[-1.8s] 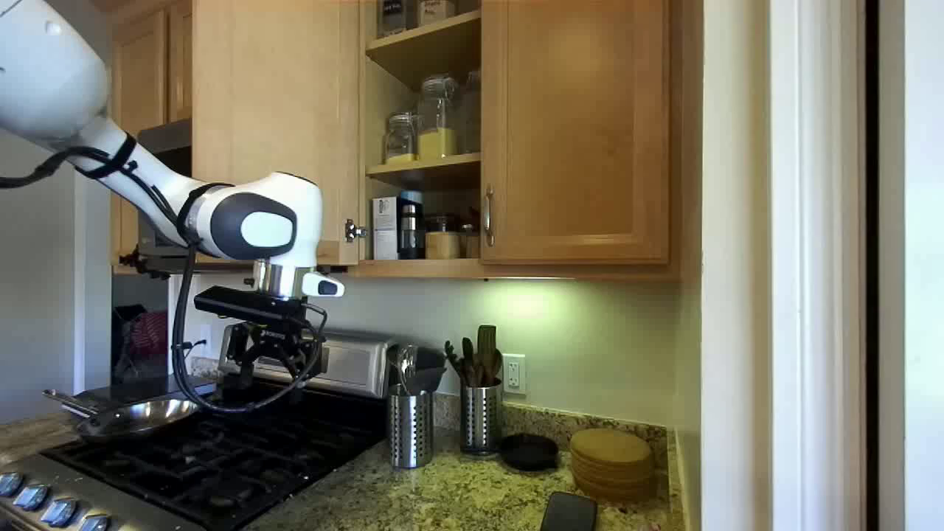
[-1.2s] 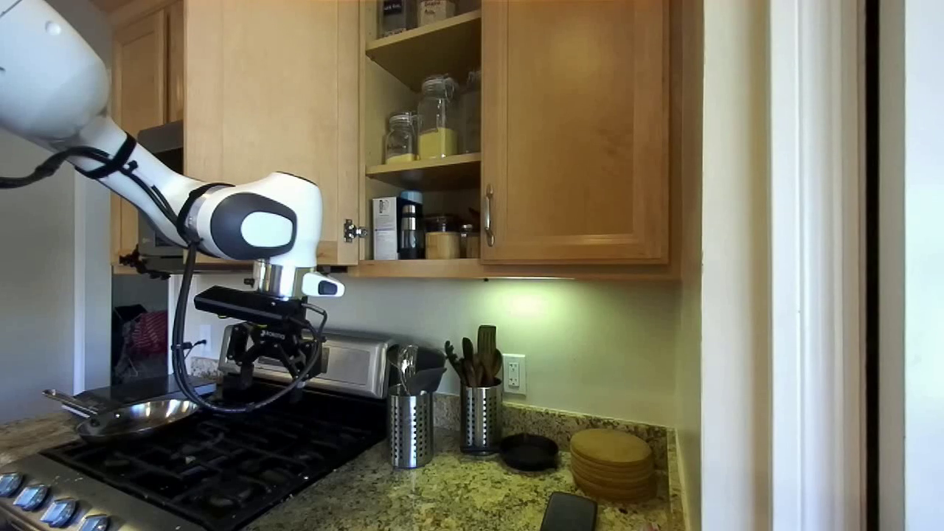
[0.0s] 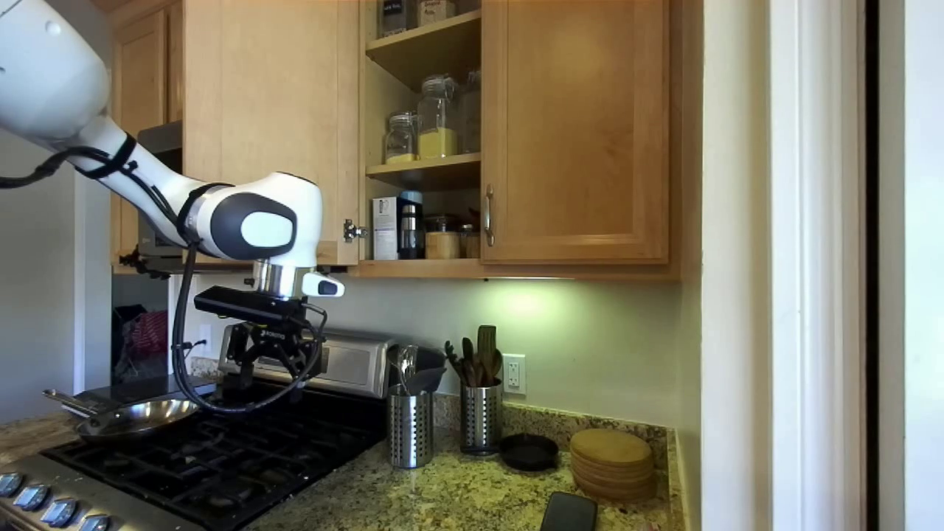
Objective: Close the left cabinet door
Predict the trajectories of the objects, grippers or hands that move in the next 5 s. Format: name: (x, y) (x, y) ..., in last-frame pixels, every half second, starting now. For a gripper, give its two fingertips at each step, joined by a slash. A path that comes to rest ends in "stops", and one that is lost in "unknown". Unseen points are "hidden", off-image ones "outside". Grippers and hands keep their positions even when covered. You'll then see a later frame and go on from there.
gripper: (295, 401)/(248, 390) (290, 387)/(244, 378) (270, 345)/(227, 339) (266, 290)/(224, 287) (245, 259)/(202, 259) (221, 239)/(175, 242) (198, 223)/(154, 224) (204, 226)/(161, 225) (218, 221)/(177, 223) (242, 224)/(205, 230) (248, 222)/(214, 229)

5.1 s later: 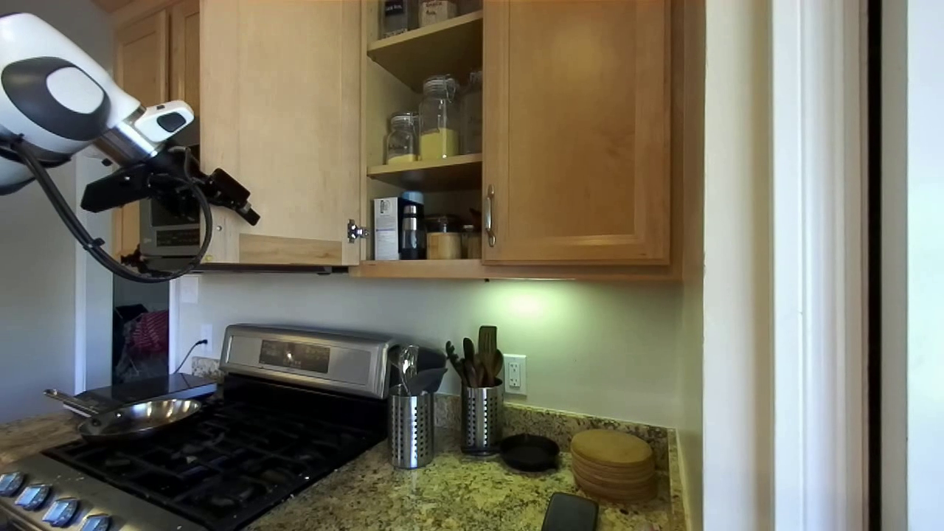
wooden cabinet door with metal handle: (280, 130) (306, 130) (323, 130) (321, 130) (319, 130) (319, 130) (319, 130) (319, 130) (319, 130) (329, 130) (335, 130)
gripper: (255, 220)/(222, 229) (299, 206)/(267, 222) (333, 202)/(295, 222) (347, 241)/(295, 253) (323, 275)/(260, 282) (250, 297)/(210, 297) (237, 271)/(232, 271) (247, 250)/(244, 250) (275, 244)/(272, 244) (306, 245)/(303, 246) (313, 247)/(311, 248)

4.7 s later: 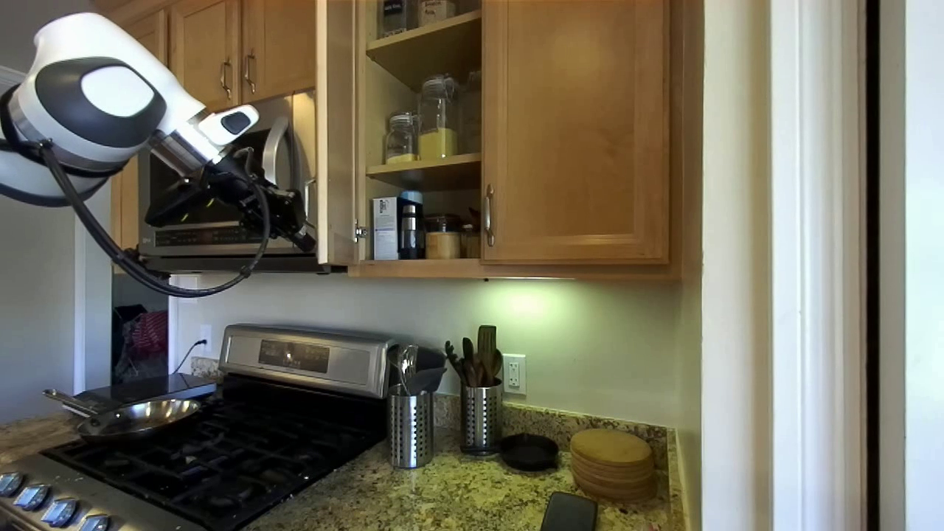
wooden cabinet door with metal handle: (335, 130) (335, 130) (335, 130) (330, 130) (317, 130) (349, 130) (376, 130) (390, 130) (396, 130) stops
gripper: (313, 246)/(310, 247) (312, 247)/(311, 247) (314, 250)/(309, 252) (300, 262)/(281, 266) (290, 261)/(286, 262) (338, 247)/(336, 248) (367, 247)/(366, 248) (363, 267)/(356, 269) (365, 314)/(337, 315) (348, 313)/(301, 316) (329, 314)/(279, 318)

